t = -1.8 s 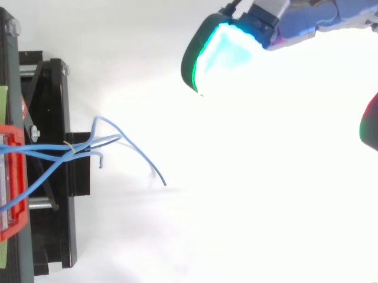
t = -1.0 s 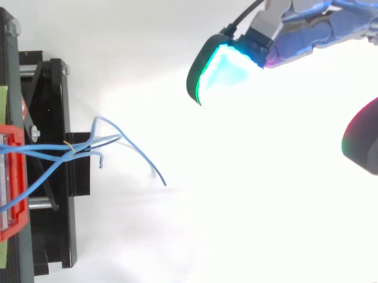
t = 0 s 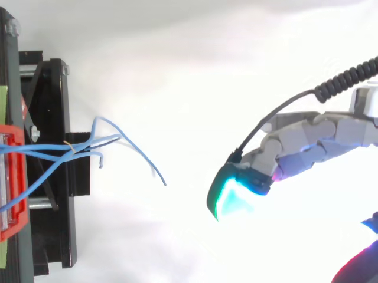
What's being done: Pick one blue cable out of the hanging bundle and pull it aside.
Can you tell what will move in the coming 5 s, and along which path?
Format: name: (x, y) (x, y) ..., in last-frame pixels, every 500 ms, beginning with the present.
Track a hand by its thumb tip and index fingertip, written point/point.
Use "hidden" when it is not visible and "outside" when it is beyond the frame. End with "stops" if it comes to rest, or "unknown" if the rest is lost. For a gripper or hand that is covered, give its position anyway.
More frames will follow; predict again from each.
long blue cable: (83, 147) (83, 147) (83, 143) (83, 139) (83, 137) (79, 139) (78, 130) (87, 138) (81, 139) (78, 143) (75, 144)
blue cable: (72, 147) (72, 147) (72, 143) (71, 139) (71, 137) (68, 126) (61, 106) (68, 139) (68, 143) (67, 147) (65, 152)
blue cable: (57, 159) (57, 159) (58, 156) (59, 154) (64, 151) (65, 150) (57, 146) (58, 150) (57, 146) (56, 149) (55, 154)
yellow twist tie: (70, 147) (70, 147) (75, 143) (80, 139) (83, 136) hidden hidden hidden hidden hidden hidden
robot hand with glowing fingertips: (330, 282)/(220, 220) (343, 282)/(219, 237) (343, 282)/(219, 237) (343, 282)/(219, 237) (341, 282)/(219, 236) (339, 282)/(220, 235) (338, 282)/(221, 235) (336, 282)/(221, 234) stops
human hand on the right: outside outside outside outside (101, 143)/(93, 154) (87, 129)/(93, 168) (8, 84)/(13, 172) (19, 121)/(0, 161) (12, 132)/(0, 168) (10, 145)/(3, 185) (8, 162)/(8, 200)

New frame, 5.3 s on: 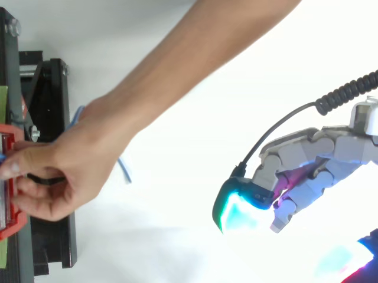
long blue cable: (71, 133) (68, 147) (68, 150) (64, 150) (65, 150) (72, 149) (78, 148) (74, 160) (74, 162) (89, 161) (86, 156)
blue cable: (62, 153) (59, 162) (64, 141) (65, 149) (66, 153) (70, 151) (73, 149) (71, 164) (71, 164) (72, 164) (73, 159)
blue cable: (52, 154) (50, 162) (53, 144) (53, 151) (54, 156) (56, 156) (58, 156) (57, 166) (57, 165) (57, 165) (57, 161)
yellow twist tie: hidden hidden hidden hidden hidden hidden (53, 135) (65, 155) (47, 173) (70, 156) (67, 156)
robot hand with glowing fingertips: (333, 282)/(224, 233) (333, 282)/(224, 232) (334, 282)/(226, 232) (334, 282)/(209, 236) (334, 282)/(200, 238) (334, 282)/(203, 238) (334, 282)/(206, 238) (334, 282)/(212, 236) (334, 282)/(207, 235) (334, 282)/(204, 231) (334, 282)/(205, 233)
human hand on the left: outside outside outside outside outside outside (51, 123)/(47, 126) (60, 144)/(57, 147) (41, 164)/(39, 168) (67, 147)/(63, 148) (65, 149)/(61, 147)
human hand on the right: (0, 173)/(13, 199) (12, 119)/(25, 179) (17, 117)/(6, 173) (31, 138)/(19, 178) (42, 155)/(25, 181) (49, 166)/(20, 183) (55, 178)/(14, 184) (50, 158)/(23, 197) (61, 155)/(47, 196) (74, 157)/(61, 185) (75, 153)/(63, 175)

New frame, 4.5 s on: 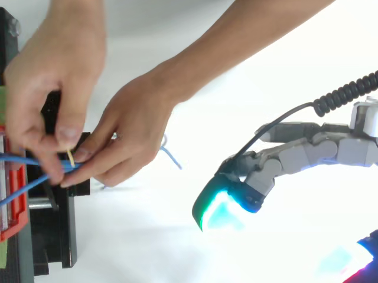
long blue cable: (89, 161) (86, 156) (84, 151) (83, 148) (84, 151) (83, 150) (80, 149) (80, 143) (81, 139) stops
blue cable: (72, 164) (73, 159) (74, 155) (75, 152) (76, 152) (77, 152) (78, 150) (73, 146) stops
blue cable: (57, 165) (57, 161) (57, 157) (57, 155) (57, 155) (57, 155) (57, 153) (55, 150) stops
yellow twist tie: (70, 156) (67, 156) (63, 157) (63, 156) (68, 155) hidden hidden hidden hidden (60, 148) (60, 148)
robot hand with glowing fingertips: (334, 282)/(204, 231) (334, 282)/(205, 233) (334, 282)/(206, 234) (334, 282)/(207, 236) (334, 282)/(211, 238) stops
human hand on the left: (67, 147)/(63, 148) (65, 149)/(61, 147) (62, 152)/(60, 146) (62, 146)/(58, 141) (64, 126)/(56, 131) (69, 154)/(63, 179) (66, 154)/(68, 177) (61, 148)/(68, 167) (68, 130)/(69, 140) (108, 63)/(100, 61) outside
human hand on the right: (74, 157)/(61, 185) (75, 153)/(63, 175) (75, 148)/(64, 166) (77, 146)/(67, 160) (81, 148)/(73, 162) (83, 147)/(77, 163) (87, 144)/(80, 165) (101, 124)/(104, 170) (165, 77)/(172, 114) (282, 8)/(269, 27) outside

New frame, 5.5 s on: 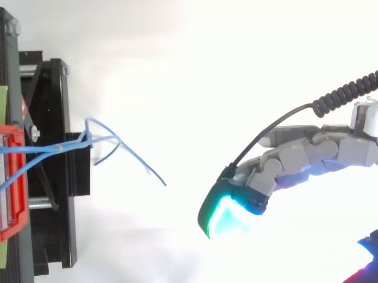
robot hand with glowing fingertips: (334, 282)/(211, 239) (344, 282)/(207, 252) (360, 279)/(200, 243) (375, 273)/(195, 212) (377, 271)/(199, 209) (377, 266)/(200, 206) (377, 261)/(202, 202) (350, 245)/(190, 198) (321, 233)/(173, 188) (301, 234)/(176, 191) (278, 231)/(167, 192)

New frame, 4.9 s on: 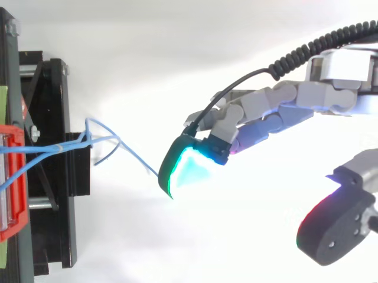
long blue cable: (81, 140) (81, 140) (81, 140) (81, 140) (81, 140) (81, 140) (84, 147) (90, 158) (92, 164) (94, 174) (95, 184)
blue cable: (72, 146) (72, 146) (72, 146) (72, 146) (72, 146) (72, 146) (72, 150) (72, 158) (72, 162) (70, 172) (68, 181)
blue cable: (53, 148) (53, 148) (53, 148) (53, 148) (53, 148) (53, 148) (54, 151) (54, 157) (54, 160) (53, 168) (52, 175)
yellow twist tie: (60, 148) (60, 148) (60, 148) (60, 148) (60, 148) (60, 148) (61, 152) (63, 158) (64, 162) (62, 171) (61, 180)
robot hand with glowing fingertips: (297, 242)/(174, 198) (201, 190)/(141, 167) (176, 151)/(128, 130) (166, 110)/(118, 88) (151, 120)/(103, 95) (126, 136)/(83, 115) (109, 156)/(73, 139) (105, 176)/(74, 160) (98, 183)/(71, 168) (91, 196)/(69, 182) (85, 208)/(66, 196)

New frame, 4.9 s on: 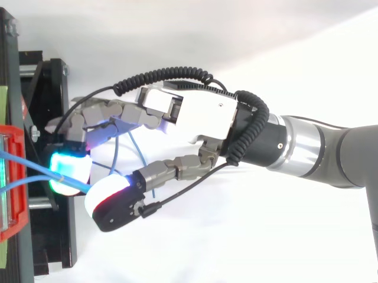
long blue cable: (94, 183) (96, 189) (93, 190) (94, 192) (96, 193) (96, 193) (96, 192) (96, 191) (96, 190) stops
blue cable: (68, 180) (67, 187) (65, 189) (67, 186) (68, 180) (69, 180) (70, 176) (70, 174) (70, 175) (70, 172) (70, 170)
blue cable: (52, 174) (51, 179) (50, 180) (50, 184) (51, 188) (51, 189) (51, 190) (51, 190) (51, 190) (52, 187) (52, 185)
yellow twist tie: (61, 179) (60, 186) (58, 186) (62, 190) (64, 196) (66, 198) (67, 198) (68, 196) stops
robot hand with glowing fingertips: (86, 207)/(66, 194) (80, 212)/(65, 205) (70, 214)/(58, 205) (76, 212)/(63, 202) (79, 218)/(67, 202) (80, 218)/(68, 200) (82, 215)/(71, 198) (81, 211)/(72, 196) (75, 201)/(72, 197) (74, 198)/(72, 194) (73, 195)/(72, 192)

